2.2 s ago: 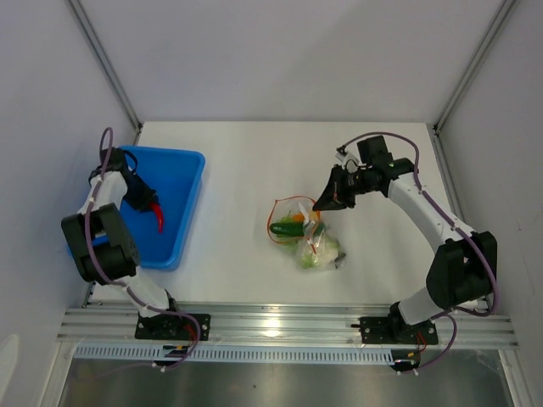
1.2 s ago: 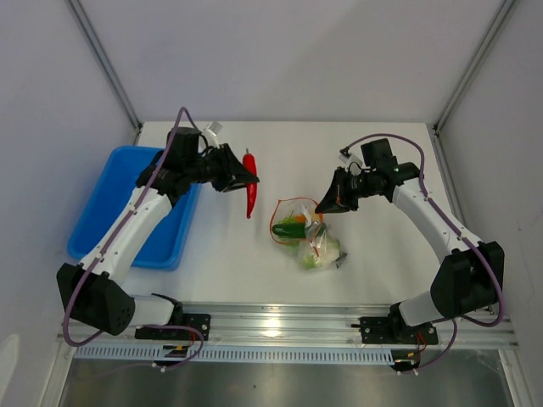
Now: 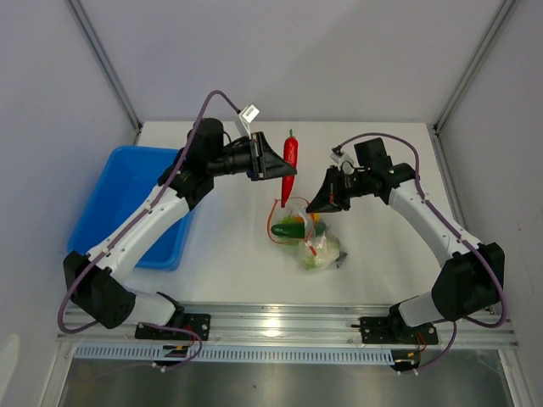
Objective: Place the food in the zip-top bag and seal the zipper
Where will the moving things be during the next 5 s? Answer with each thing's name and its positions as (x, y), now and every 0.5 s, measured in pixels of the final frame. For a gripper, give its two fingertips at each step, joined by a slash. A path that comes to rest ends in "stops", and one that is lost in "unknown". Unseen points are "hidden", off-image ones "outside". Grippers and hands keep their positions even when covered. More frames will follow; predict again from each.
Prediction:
red chili pepper: (289, 167) (296, 175) (304, 182) (319, 224) (326, 241) (329, 245) (331, 245) (328, 240) (324, 236) stops
clear zip-top bag with orange zipper: (305, 234) (308, 230) (311, 226) (310, 222) (308, 225) (309, 229) (312, 231) (311, 230) (308, 228) (308, 225) (308, 222)
dark green cucumber: (289, 230) (292, 223) (295, 217) (295, 216) (296, 220) (296, 225) (298, 229) (306, 227) (311, 223) (314, 218) (316, 215)
yellow-orange fruit: (298, 221) hidden hidden hidden (306, 211) (306, 216) (305, 220) (293, 226) (283, 230) (284, 228) (285, 226)
green grapes: (290, 231) (293, 226) (295, 221) (293, 222) (293, 221) (294, 223) (296, 226) stops
robot's left gripper: (294, 171)/(296, 171) (301, 185)/(303, 186) (309, 186)/(311, 188) (302, 199)/(311, 202) (284, 187)/(300, 195) (266, 212)/(285, 211) (280, 226)/(281, 226) (286, 222)/(286, 222) (289, 221)/(289, 221) (289, 214)/(289, 214) (291, 214)/(291, 214)
robot's right gripper: (307, 210)/(307, 210) (308, 192)/(308, 192) (311, 188)/(311, 188) (312, 187)/(312, 187) (313, 193)/(313, 193) (316, 203)/(316, 203) (317, 206)/(317, 206) (322, 201)/(322, 201) (309, 211)/(312, 211) (319, 217)/(339, 215) (330, 230)/(349, 227)

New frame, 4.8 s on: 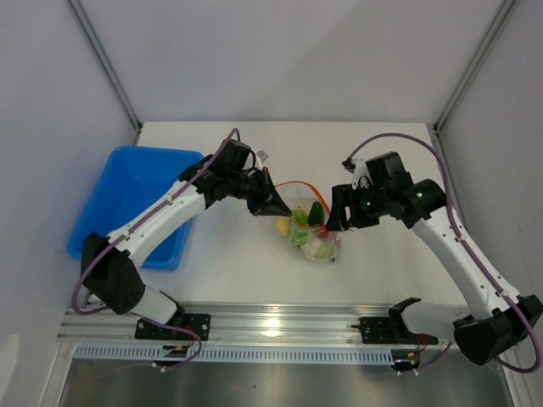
red chili pepper: (324, 233) (325, 231) (328, 227) (330, 228) (333, 235) (333, 237) (333, 238) (332, 240) (332, 242) (327, 242) (324, 240)
clear zip-top bag with orange zipper: (308, 222) (308, 221) (310, 217) (314, 217) (314, 222) (314, 226) (313, 230) (313, 236) (313, 242) (309, 243) (305, 243)
dark green cucumber: (316, 215) (316, 213) (317, 208) (321, 208) (324, 212) (323, 215) (321, 219) (319, 224) (316, 231) hidden hidden
white cauliflower with green leaves: (320, 247) (320, 245) (321, 242) (323, 243) (323, 248) (324, 251) (325, 253) (326, 255) (327, 256) (325, 256) (322, 254)
yellow-orange fruit: (285, 226) (285, 226) (287, 224) (290, 222) (292, 223) (291, 226) (290, 229) (289, 234) (289, 240) (286, 243) (283, 247)
green grapes: (299, 227) (299, 227) (301, 223) (303, 220) (304, 224) (304, 229) (304, 234) (303, 238) (302, 243) (300, 246) (297, 249)
robot's left gripper: (291, 213)/(291, 213) (291, 214)/(291, 214) (291, 213)/(292, 213) (283, 176)/(299, 187) (305, 162)/(310, 193) (322, 191)/(312, 222) (336, 206)/(324, 235) (336, 217)/(324, 244) (324, 230)/(324, 232) (319, 233)/(319, 233) (317, 237)/(317, 237)
robot's right gripper: (327, 228)/(346, 225) (333, 228)/(347, 225) (336, 221)/(337, 221) (336, 224)/(336, 224) (332, 231)/(333, 231) (337, 244)/(337, 244) (335, 245)/(335, 245) (335, 243)/(335, 243) (332, 239)/(336, 239) (333, 239)/(345, 238) (331, 236)/(331, 236)

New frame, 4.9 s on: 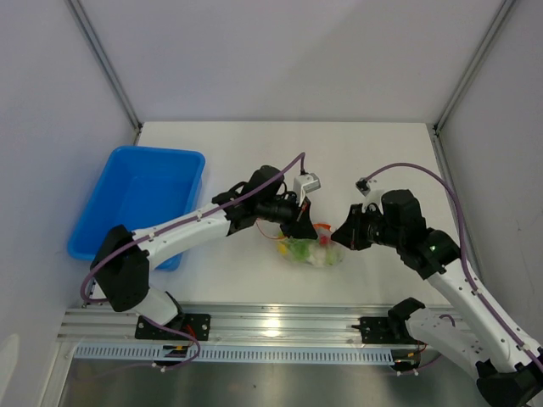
yellow-orange fruit: (283, 247) (279, 249) (279, 252) (276, 251) (276, 250) (276, 251) (277, 251) (277, 253) (278, 258) (279, 257) (274, 259)
green grapes: (298, 248) (295, 249) (292, 251) (289, 248) (289, 249) (289, 249) (291, 249) (292, 251) (292, 252) (290, 250) (286, 251)
robot's left gripper: (318, 236)/(318, 236) (315, 235)/(315, 235) (309, 229)/(314, 245) (331, 221)/(330, 239) (333, 232)/(332, 239) (331, 237)/(331, 238) (325, 234)/(325, 235) (308, 234)/(308, 235) (279, 233)/(280, 234) (250, 231)/(251, 232) (230, 231)/(242, 239)
robot's right gripper: (332, 236)/(332, 236) (332, 235)/(332, 235) (330, 239)/(330, 239) (327, 239)/(327, 239) (327, 240)/(327, 240) (329, 240)/(329, 240) (333, 236)/(333, 236) (335, 233)/(335, 233) (339, 231)/(339, 231) (342, 229)/(342, 229) (340, 236)/(340, 236)

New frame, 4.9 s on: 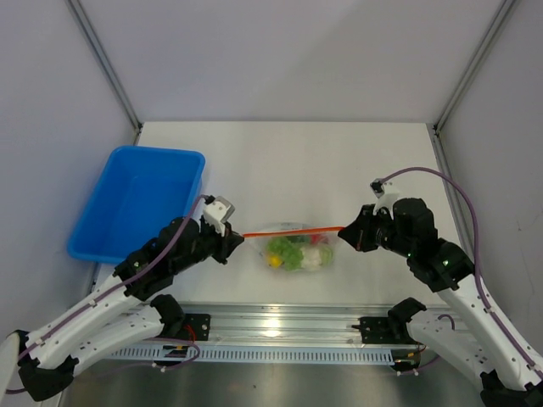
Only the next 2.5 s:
red chili pepper: (317, 239) (317, 237) (316, 231) (316, 217) hidden hidden
clear zip-top bag with orange zipper: (295, 247) (295, 243) (296, 236) (305, 215) (316, 198) (318, 193)
dark green cucumber: (298, 238) (295, 232) (294, 226) hidden hidden hidden
white cauliflower with green leaves: (316, 256) (315, 256) (316, 251) (323, 227) (333, 206) (335, 202)
yellow-orange fruit: (274, 259) (275, 256) (278, 248) (289, 220) (300, 197) (302, 193)
green grapes: (286, 252) (287, 248) (290, 237) (302, 207) (312, 187) (314, 183)
gray toy fish: hidden hidden (297, 263) (302, 242) (314, 219) (316, 215)
robot's left gripper: (241, 235)/(242, 236) (214, 224)/(241, 239) (208, 222)/(235, 237) (212, 232)/(236, 248) (215, 238)/(237, 255) (218, 238)/(240, 255)
robot's right gripper: (340, 232)/(340, 232) (332, 238)/(332, 238) (325, 202)/(325, 202) (339, 172)/(339, 172) (353, 166)/(353, 166) (350, 145)/(376, 152)

